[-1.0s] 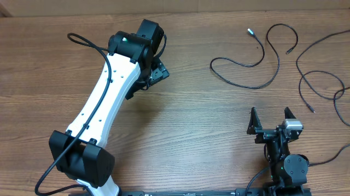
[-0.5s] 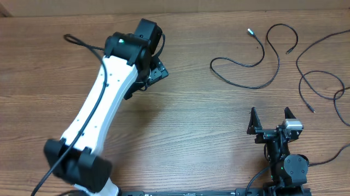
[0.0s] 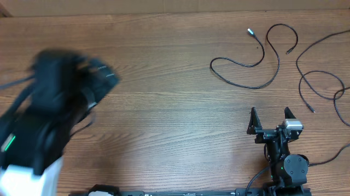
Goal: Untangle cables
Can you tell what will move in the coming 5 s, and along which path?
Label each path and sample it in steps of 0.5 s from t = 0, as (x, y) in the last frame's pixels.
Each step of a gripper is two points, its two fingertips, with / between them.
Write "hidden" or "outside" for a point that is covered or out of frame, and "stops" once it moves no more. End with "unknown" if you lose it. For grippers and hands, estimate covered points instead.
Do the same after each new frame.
robot's left gripper: (80, 99)/(103, 71) outside/(56, 179) outside (68, 138)/(93, 129) (96, 119)/(119, 114) (94, 116)/(122, 114) stops

